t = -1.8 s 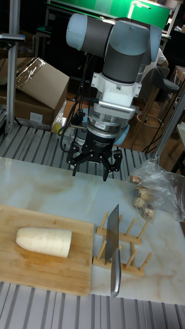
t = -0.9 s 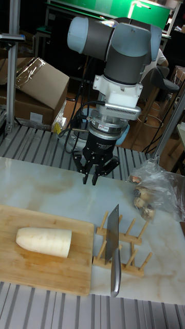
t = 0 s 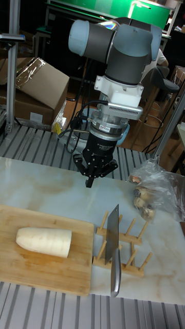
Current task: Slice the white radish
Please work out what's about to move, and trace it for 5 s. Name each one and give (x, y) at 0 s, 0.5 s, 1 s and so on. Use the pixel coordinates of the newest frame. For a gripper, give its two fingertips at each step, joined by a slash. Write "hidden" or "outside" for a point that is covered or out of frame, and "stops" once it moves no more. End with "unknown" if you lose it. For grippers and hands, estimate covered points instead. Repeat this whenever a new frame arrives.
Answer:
black two-finger gripper: (88, 187)/(90, 187) (88, 188)/(90, 189) (89, 188)/(91, 188) (91, 186)/(93, 187) (90, 184)/(92, 185) (90, 185)/(93, 186) (91, 188)/(93, 188) (91, 192)/(95, 193) (92, 197)/(99, 198) (100, 207)/(109, 209) (115, 223)/(124, 225)

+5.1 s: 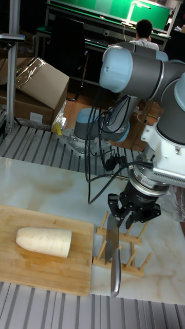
black two-finger gripper: (119, 227)/(127, 229) (116, 234)/(127, 236) (114, 237)/(126, 240) (114, 235)/(124, 237) (114, 236)/(124, 238) (113, 237)/(122, 240) (112, 239)/(120, 241) (112, 239)/(119, 241) (112, 239)/(119, 242) (111, 240)/(119, 242) (110, 241)/(118, 243)

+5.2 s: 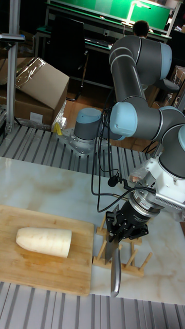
steel cleaver: (114, 250) (114, 250) (114, 250) (114, 250) (116, 249) (118, 247) (120, 239) (114, 227) (97, 217) (92, 219) (87, 220)
black two-finger gripper: (110, 241)/(118, 243) (111, 242)/(118, 243) (111, 242)/(117, 243) (112, 242)/(115, 243) (114, 240)/(117, 241) (116, 239)/(118, 239) (117, 230)/(120, 231) (111, 217)/(114, 218) (96, 206)/(99, 206) (91, 207)/(94, 208) (86, 209)/(89, 209)

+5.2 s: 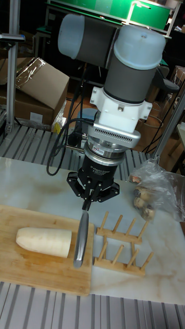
steel cleaver: (84, 221) (70, 227) (60, 231) (55, 232) (56, 231) (59, 228) (62, 225) (59, 227) (53, 231) (51, 234) (56, 239)
black two-finger gripper: (84, 209)/(87, 210) (69, 215)/(73, 216) (59, 218)/(62, 219) (53, 219)/(57, 220) (53, 218)/(57, 218) (55, 215)/(59, 215) (57, 212)/(61, 212) (55, 214)/(59, 215) (51, 218)/(55, 219) (50, 221)/(54, 222) (55, 226)/(59, 227)

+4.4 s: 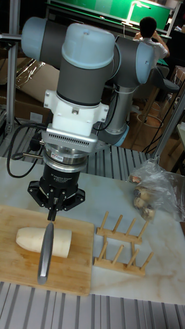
steel cleaver: (50, 233) (55, 238) (61, 244) (65, 247) (66, 243) (66, 240) (66, 241) (66, 242) (65, 241) (64, 239) (64, 238)
black two-finger gripper: (49, 220)/(53, 221) (54, 225)/(58, 226) (60, 230)/(63, 231) (64, 234)/(68, 234) (64, 231)/(68, 231) (64, 229)/(68, 229) (64, 230)/(68, 231) (64, 230)/(68, 231) (63, 229)/(67, 230) (63, 228)/(66, 228) (62, 226)/(66, 227)

